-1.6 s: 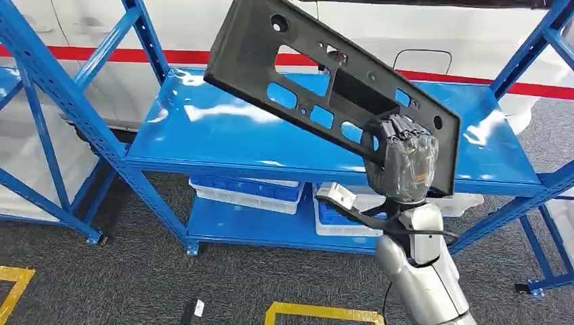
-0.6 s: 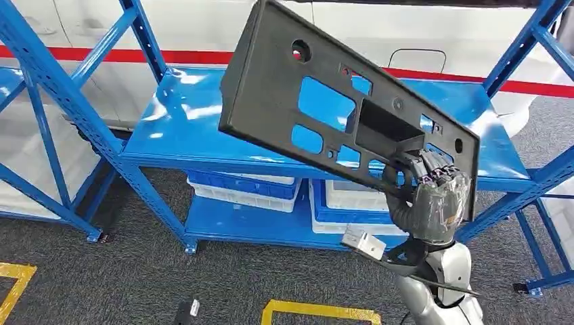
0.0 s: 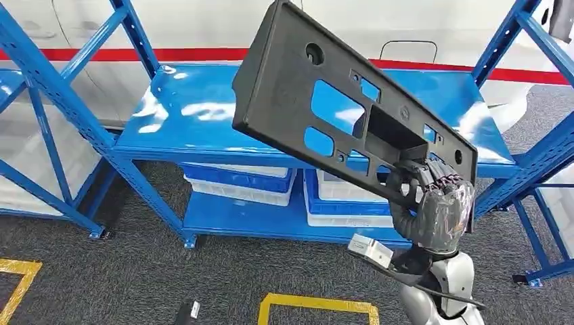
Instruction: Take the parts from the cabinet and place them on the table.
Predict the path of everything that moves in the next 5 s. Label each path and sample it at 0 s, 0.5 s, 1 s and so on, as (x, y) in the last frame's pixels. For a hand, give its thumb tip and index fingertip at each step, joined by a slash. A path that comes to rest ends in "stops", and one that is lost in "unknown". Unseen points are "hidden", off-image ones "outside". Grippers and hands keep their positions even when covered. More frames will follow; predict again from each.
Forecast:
black plastic license plate bracket: (352, 117) (350, 118) (346, 118) (341, 118) (341, 122) (341, 126) (341, 129) (346, 128) (349, 127) (348, 122) (352, 115)
right five-fingered robot hand: (394, 178)/(398, 164) (391, 179)/(397, 166) (388, 180)/(394, 167) (383, 180)/(390, 167) (382, 183)/(388, 169) (383, 186)/(388, 173) (384, 189)/(389, 176) (387, 190)/(392, 178) (387, 189)/(394, 177) (387, 184)/(394, 172) (389, 180)/(396, 166)

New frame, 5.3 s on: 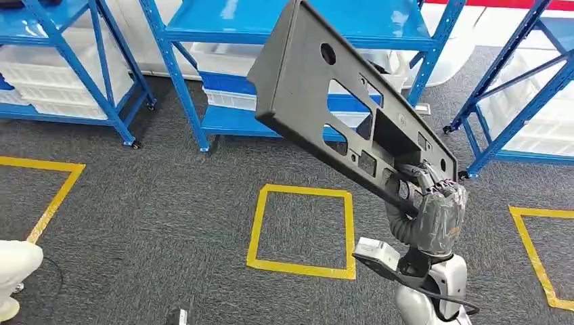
black plastic license plate bracket: (352, 115) (350, 114) (348, 114) (352, 113) (358, 114) (360, 114) (355, 117) (339, 126) (338, 135) (351, 138) (354, 135)
right five-fingered robot hand: (389, 180)/(396, 166) (387, 177)/(394, 164) (384, 177)/(392, 164) (387, 178)/(397, 166) (393, 178)/(402, 167) (396, 179)/(404, 167) (392, 184)/(401, 172) (380, 186)/(387, 172) (375, 183)/(379, 168) (376, 176)/(378, 159) (377, 172)/(377, 156)

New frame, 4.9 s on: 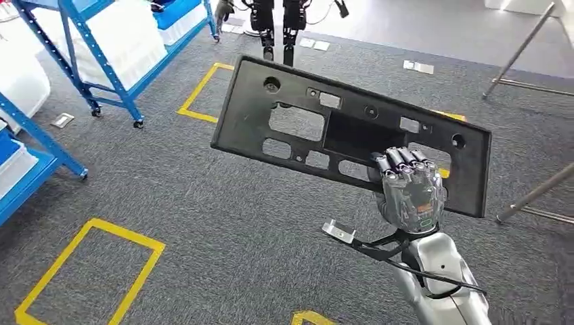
black plastic license plate bracket: (352, 136) (358, 133) (363, 130) (374, 124) (408, 106) (448, 101) (470, 108) (480, 120) (471, 124) (460, 128) (443, 124)
right five-fingered robot hand: (376, 173)/(376, 157) (381, 168)/(380, 152) (386, 164)/(384, 147) (394, 155)/(392, 138) (416, 131)/(416, 115) (444, 119)/(448, 103) (461, 121)/(466, 105) (468, 132)/(474, 115) (461, 133)/(466, 117) (449, 138)/(454, 123) (433, 134)/(436, 119)

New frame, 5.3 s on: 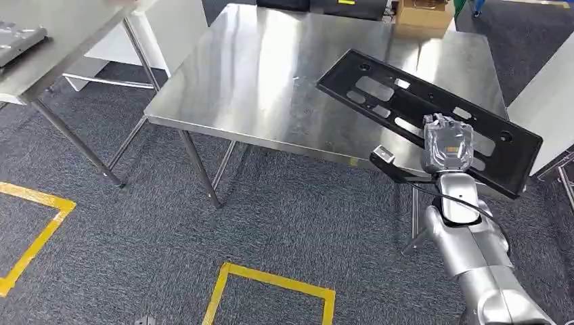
black plastic license plate bracket: (432, 121) (422, 131) (414, 121) (409, 119) (410, 128) (385, 133) (365, 141) (353, 144) (344, 139) (340, 142) (339, 143)
right five-fingered robot hand: (423, 132)/(426, 117) (413, 140)/(416, 125) (407, 130)/(409, 115) (403, 128)/(405, 113) (402, 133)/(406, 118) (384, 137)/(387, 122) (369, 144)/(376, 118) (360, 146)/(375, 103) (360, 134)/(384, 87) (370, 120)/(406, 73) (371, 133)/(415, 79)

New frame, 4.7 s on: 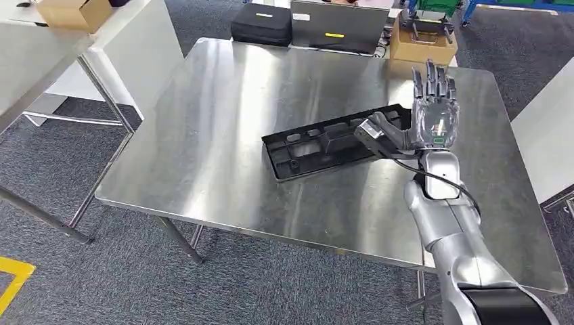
black plastic license plate bracket: (339, 143) (339, 144) (339, 145) (337, 140) (332, 131) (328, 121) (329, 107) (329, 94) (329, 80) (330, 66) (336, 53)
right five-fingered robot hand: (374, 115)/(414, 67) (370, 145)/(415, 86) (365, 175)/(415, 106) (367, 195)/(420, 121) (373, 208)/(429, 134) (379, 221)/(438, 147) (378, 220)/(436, 148) (376, 219)/(434, 148) (381, 221)/(442, 150) (390, 225)/(456, 153) (504, 264)/(570, 251)

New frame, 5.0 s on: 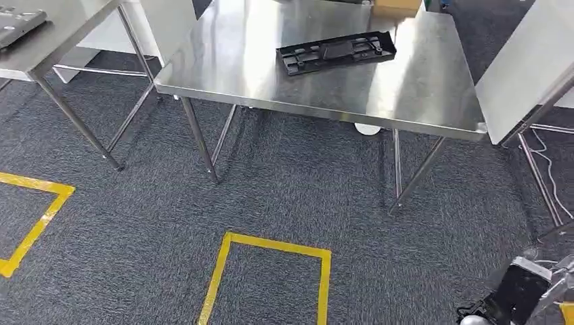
black plastic license plate bracket: (336, 53) (339, 40) (334, 33) (342, 28) (351, 22) (418, 32) (466, 42) hidden hidden hidden hidden

